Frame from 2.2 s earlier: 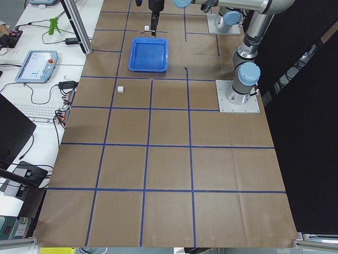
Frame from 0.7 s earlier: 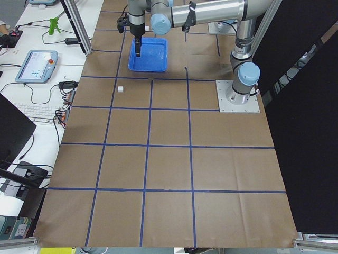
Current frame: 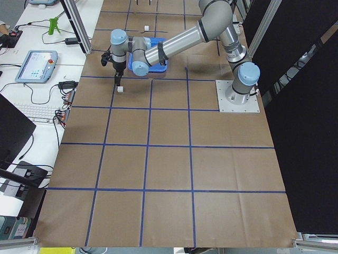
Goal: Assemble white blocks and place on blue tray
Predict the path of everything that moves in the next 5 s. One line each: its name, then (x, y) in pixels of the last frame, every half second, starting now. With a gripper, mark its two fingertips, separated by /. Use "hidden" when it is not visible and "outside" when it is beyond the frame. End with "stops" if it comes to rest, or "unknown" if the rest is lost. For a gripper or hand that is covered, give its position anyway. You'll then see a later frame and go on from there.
white block: (120, 89) (120, 89) (120, 89) (123, 85) (132, 71) (141, 59) (147, 56) (149, 56) stops
white block: (147, 28) (147, 28) (147, 28) (147, 28) hidden hidden (147, 8) hidden hidden hidden hidden
robot's left gripper: (119, 86)/(122, 76) (118, 95)/(121, 85) (119, 94)/(120, 90) (119, 92)/(120, 88) (127, 73)/(130, 69) (140, 61)/(144, 60) (145, 59)/(150, 59) (148, 59)/(153, 59) (146, 58)/(155, 59) (143, 50)/(155, 51) (145, 41)/(158, 38)
robot's right gripper: (151, 8)/(139, 8) (150, 24)/(139, 23) (152, 29)/(141, 28) (150, 29)/(142, 29) (147, 29)/(143, 29) (147, 21)/(143, 20) (151, 19)/(147, 18) (152, 19)/(148, 19) (152, 19)/(148, 19) (153, 22)/(148, 22) (152, 29)/(148, 29)

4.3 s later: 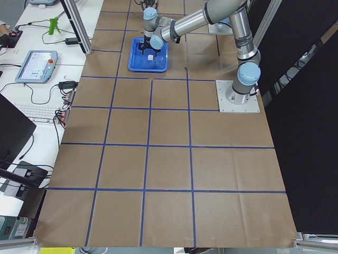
white block: hidden hidden hidden (148, 46) (149, 52) stops
robot's left gripper: (144, 54)/(156, 56) (142, 44)/(156, 44) (148, 38)/(160, 33) (154, 35)/(160, 26) (156, 36)/(158, 27) (156, 36)/(157, 26) (155, 34)/(154, 24) stops
robot's right gripper: (152, 20)/(148, 20) (153, 26)/(148, 25) (152, 35)/(148, 35) (150, 49)/(146, 49) (152, 55)/(148, 54) stops

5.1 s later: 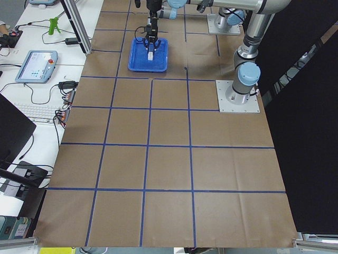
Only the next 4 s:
robot's right gripper: (154, 56)/(149, 55) (155, 56)/(149, 55) (155, 55)/(147, 54) (153, 50)/(142, 48) (150, 33)/(139, 30) (152, 14)/(145, 10) outside outside outside

